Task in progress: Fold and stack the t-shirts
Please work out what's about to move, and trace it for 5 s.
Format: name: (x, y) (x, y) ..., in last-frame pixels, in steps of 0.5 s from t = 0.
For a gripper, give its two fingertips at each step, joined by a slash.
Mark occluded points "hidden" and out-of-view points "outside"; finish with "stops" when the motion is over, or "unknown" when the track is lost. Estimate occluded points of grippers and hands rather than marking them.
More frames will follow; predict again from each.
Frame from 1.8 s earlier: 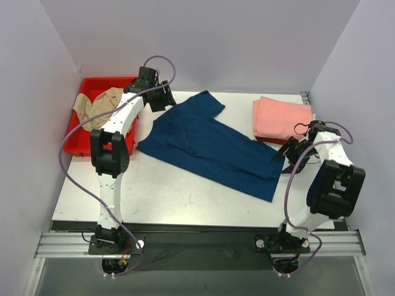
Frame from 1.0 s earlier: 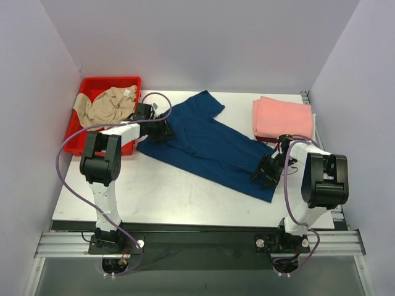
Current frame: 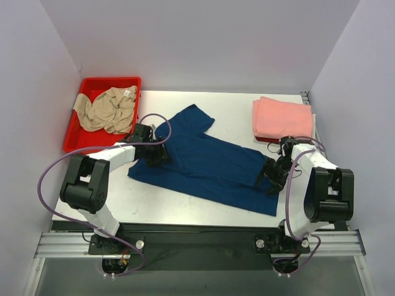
dark blue t-shirt: (203, 166) (203, 166) (203, 166) (203, 166) (203, 166) (203, 166) (203, 166) (203, 166) (203, 166) (201, 169) (201, 176)
robot's left gripper: (162, 164)/(171, 160) (170, 162)/(171, 161) (178, 152)/(178, 152) (187, 146)/(187, 146) (193, 146)/(193, 146) (194, 149)/(197, 147) (189, 140)/(196, 137) (170, 159)/(179, 156) (164, 161)/(173, 157) (158, 173)/(167, 170) (158, 187)/(166, 184)
robot's right gripper: (256, 186)/(265, 193) (256, 183)/(266, 190) (256, 182)/(266, 189) (256, 182)/(266, 189) (256, 183)/(266, 190) (254, 182)/(264, 189) (244, 190)/(255, 195) (248, 175)/(259, 179) (242, 177)/(254, 181) (244, 187)/(255, 192) (248, 189)/(259, 194)

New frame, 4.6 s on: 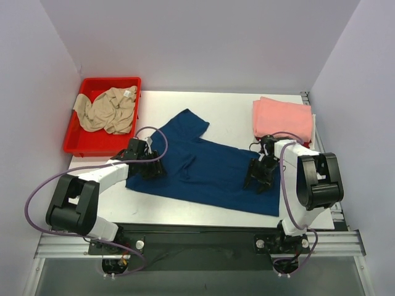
dark blue t-shirt: (201, 170) (201, 178) (202, 185) stops
robot's left gripper: (157, 177)/(166, 174) (158, 192)/(167, 189) (159, 203)/(168, 200) (161, 171)/(172, 169) (162, 164)/(173, 162) (161, 163)/(171, 159) (161, 161)/(171, 157) (161, 160)/(171, 156) (164, 133)/(171, 131) (168, 130)/(174, 130) (171, 126)/(177, 126)
robot's right gripper: (245, 187)/(256, 193) (248, 190)/(260, 195) (251, 196)/(263, 202) (264, 172)/(274, 177) (269, 171)/(276, 174) (270, 173)/(277, 176) (271, 176)/(277, 178) (274, 173)/(276, 174) (275, 172)/(276, 172) stops

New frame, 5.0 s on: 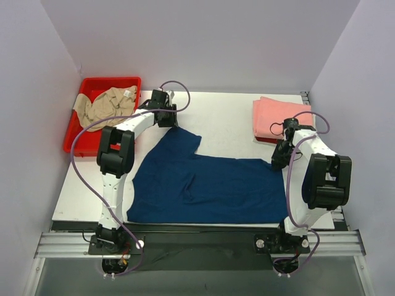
dark blue t-shirt: (202, 185) (202, 185) (202, 182) (202, 178) (202, 174) (204, 176) (205, 180) stops
robot's left gripper: (171, 126)/(177, 126) (176, 126)/(176, 126) (177, 125)/(177, 125) (178, 109)/(178, 109) (176, 116)/(176, 116) (162, 133)/(162, 133) (144, 147)/(144, 147) (142, 158)/(142, 158) (140, 166)/(145, 165) (144, 161)/(155, 159) (146, 147)/(156, 145)
robot's right gripper: (273, 169)/(275, 170) (273, 170)/(274, 170) (273, 168)/(275, 169) (277, 154)/(278, 155) (276, 151)/(278, 152) (277, 164)/(279, 164) (279, 170)/(281, 171) (283, 176)/(285, 177) (281, 183)/(288, 186) (280, 172)/(291, 177) (277, 169)/(284, 174)

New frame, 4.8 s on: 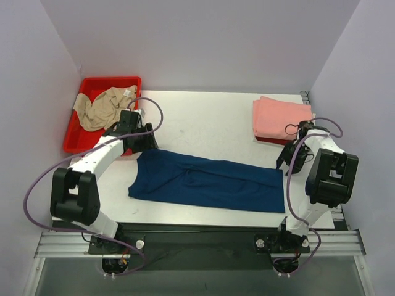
robot's left gripper: (147, 150)/(157, 147) (144, 150)/(155, 148) (146, 154)/(154, 152) (153, 150)/(154, 150) (157, 141)/(165, 139) (169, 140)/(179, 139) (174, 153)/(183, 152) (175, 157)/(177, 157) (176, 163)/(176, 163) (179, 173)/(183, 172) (184, 173)/(192, 172)
robot's right gripper: (278, 170)/(286, 175) (277, 171)/(282, 174) (280, 173)/(281, 174) (283, 173)/(285, 174) (286, 172)/(291, 176) (279, 160)/(291, 167) (262, 171)/(273, 178) (261, 174)/(273, 180) (261, 176)/(272, 182) stops

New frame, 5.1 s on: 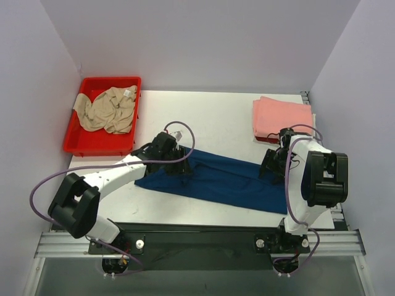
dark blue t-shirt: (210, 177) (210, 177) (210, 177) (212, 173) (213, 169) (213, 163) (208, 160) (209, 161) (204, 162) (197, 159) (196, 157)
robot's left gripper: (183, 174)/(191, 173) (190, 182)/(198, 181) (197, 181)/(204, 181) (168, 170)/(176, 167) (170, 160)/(177, 157) (174, 131)/(181, 129) (171, 126)/(179, 124) (174, 134)/(182, 132) (178, 127)/(185, 125) (185, 120)/(192, 119) (190, 114)/(197, 112)
robot's right gripper: (260, 178)/(272, 184) (260, 178)/(272, 184) (260, 177)/(271, 183) (256, 165)/(268, 171) (255, 175)/(267, 180) (246, 180)/(258, 185) (246, 181)/(259, 184) (245, 194)/(258, 197) (231, 208)/(245, 210) (206, 207)/(219, 207) (195, 190)/(209, 189)

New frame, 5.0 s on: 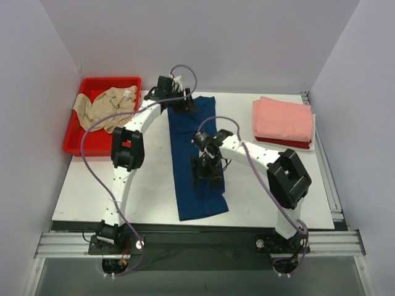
robot's left gripper: (190, 112)/(198, 110) (166, 114)/(177, 113) (170, 185)/(181, 185) (174, 206)/(186, 207) (178, 214)/(189, 214) (179, 217)/(183, 217) (180, 218)/(180, 218) (177, 221)/(177, 221) (175, 223)/(175, 223) stops
robot's right gripper: (195, 188)/(210, 188) (219, 180)/(234, 181) (219, 201)/(232, 200) (219, 211)/(231, 210) (217, 211)/(228, 210) (222, 212)/(227, 212) (225, 212)/(226, 212) (227, 213)/(229, 213) (227, 215)/(229, 215) (227, 215)/(229, 215) (229, 218)/(231, 218)

